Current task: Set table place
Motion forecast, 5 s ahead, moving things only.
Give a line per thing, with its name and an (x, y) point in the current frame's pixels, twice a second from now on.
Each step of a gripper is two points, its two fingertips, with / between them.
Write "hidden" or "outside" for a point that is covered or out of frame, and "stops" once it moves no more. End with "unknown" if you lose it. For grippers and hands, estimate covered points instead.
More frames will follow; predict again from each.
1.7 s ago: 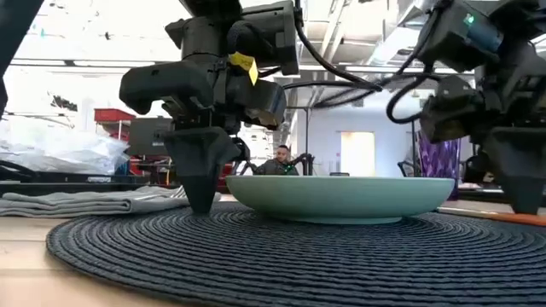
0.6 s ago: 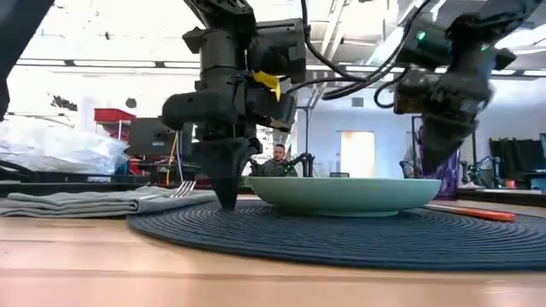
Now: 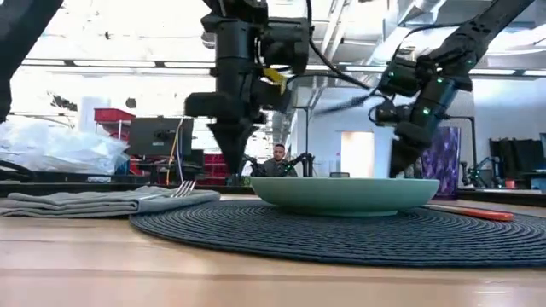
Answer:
purple tumbler: (439, 164) (443, 164) (447, 164) (450, 163) (459, 162) (459, 162) (462, 162) (469, 160) (464, 161) stops
left gripper: (232, 174)/(235, 173) (239, 173)/(242, 172) (247, 171)/(250, 171) (247, 172)/(251, 171) (251, 173)/(254, 172) (246, 171)/(250, 171) (246, 171)/(249, 171) (250, 172)/(253, 171) (254, 172)/(258, 171) (257, 173)/(260, 172) (258, 174)/(262, 173)
right gripper: (392, 177)/(390, 176) (387, 182)/(384, 180) (381, 186)/(379, 183) (389, 180)/(387, 178) (409, 192)/(406, 190) (408, 194)/(405, 192) (413, 189)/(410, 187) (436, 177)/(433, 176) (432, 194)/(427, 193) (433, 197)/(424, 195) (432, 199)/(421, 197)

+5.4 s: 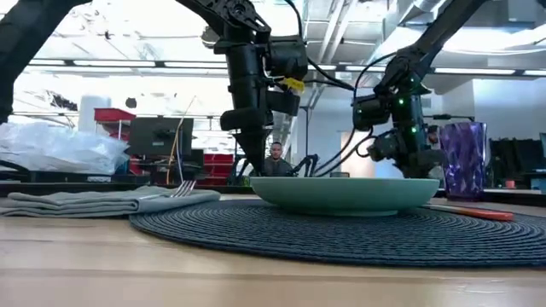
right gripper: (426, 198)/(414, 195) (421, 195)/(409, 193) (417, 194)/(405, 191) (374, 183)/(365, 181) (398, 193)/(389, 190) (395, 200)/(385, 197) (395, 200)/(385, 197) (387, 193)/(380, 191) (380, 186)/(374, 184) (374, 178)/(370, 177) (376, 171)/(373, 170)

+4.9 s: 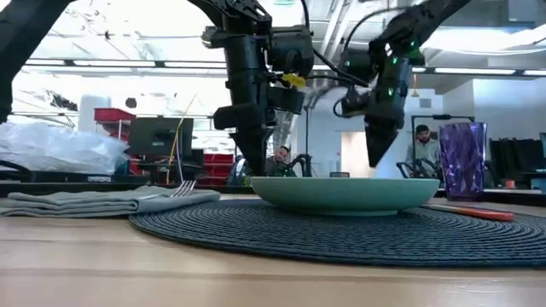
orange-handled spoon: hidden hidden hidden hidden (398, 185) (438, 172) (438, 147) (453, 156) (467, 166) (479, 176) (483, 190)
left gripper: (257, 178)/(260, 177) (258, 179)/(262, 178) (259, 178)/(263, 177) (256, 179)/(259, 178) (253, 179)/(256, 178) (259, 183)/(263, 182) (267, 181)/(270, 180) (274, 177)/(278, 176) (282, 172)/(286, 171) (288, 168)/(293, 168) (293, 167)/(297, 166)
right gripper: (374, 167)/(371, 166) (385, 188)/(382, 186) (381, 197)/(379, 195) (387, 189)/(384, 188) (392, 182)/(390, 180) (424, 173)/(421, 171) (420, 148)/(417, 145) (431, 159)/(428, 155) (442, 169)/(439, 166) (453, 179)/(450, 176) (466, 190)/(463, 186)

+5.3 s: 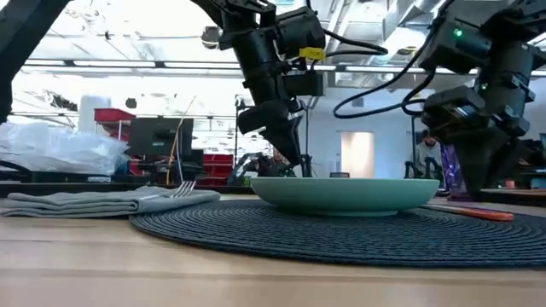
round dark woven placemat: (346, 233) (327, 234) (322, 235) stops
pale green plate: (345, 195) (326, 195) (321, 195) stops
orange-handled knife: (467, 212) (450, 212) (446, 212) stops
orange-handled spoon: (486, 198) (480, 205) (478, 208) (478, 210) (478, 210) (481, 210) (496, 210) (511, 210) (524, 210) (533, 210) (536, 210)
right gripper: (473, 196)/(471, 193) (452, 206)/(468, 199) (496, 207)/(502, 200) (544, 207)/(541, 201) (544, 210)/(544, 204) (544, 215)/(544, 208) (544, 216)/(544, 210) (544, 217)/(544, 212) (544, 216)/(544, 212) (544, 212)/(544, 208) (541, 208)/(541, 204)

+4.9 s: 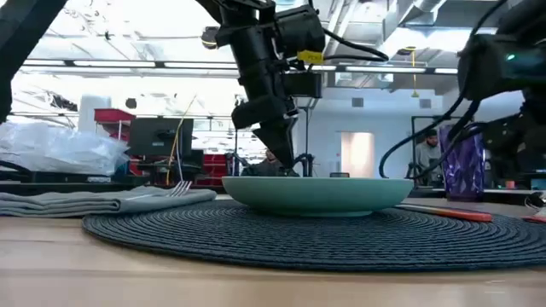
orange-handled spoon: (540, 211) (518, 209) (496, 208) (478, 206) (478, 206) (478, 206) (467, 198) (406, 156) (398, 151) (423, 170) (447, 191)
right gripper: (544, 209)/(544, 205) (522, 207)/(523, 203) (497, 204)/(500, 200) (476, 203)/(480, 199) (467, 206)/(475, 203) (467, 209)/(472, 206) (450, 201)/(453, 197) (391, 160)/(394, 156) (383, 154)/(385, 150) (405, 172)/(408, 168) (423, 193)/(427, 189)

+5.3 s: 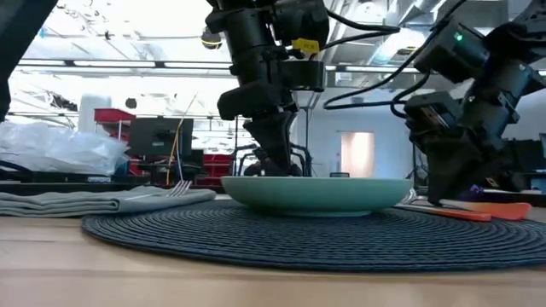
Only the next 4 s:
round dark woven placemat: (318, 235) (320, 235) (345, 231) stops
pale green plate: (317, 195) (319, 195) (340, 195) stops
orange-handled knife: (443, 212) (443, 212) (461, 211) stops
purple tumbler: (464, 161) hidden (464, 161) (464, 161) (464, 161) (464, 161) (467, 160) (467, 150) (464, 149)
orange-handled spoon: (461, 204) (457, 209) (473, 210) stops
right gripper: (433, 205)/(438, 201) (448, 208)/(438, 202) (440, 186)/(433, 181) (442, 136)/(437, 132) (452, 103)/(449, 101) (452, 126)/(449, 123) (457, 142)/(455, 140) (460, 125)/(459, 123) (460, 121)/(459, 118)

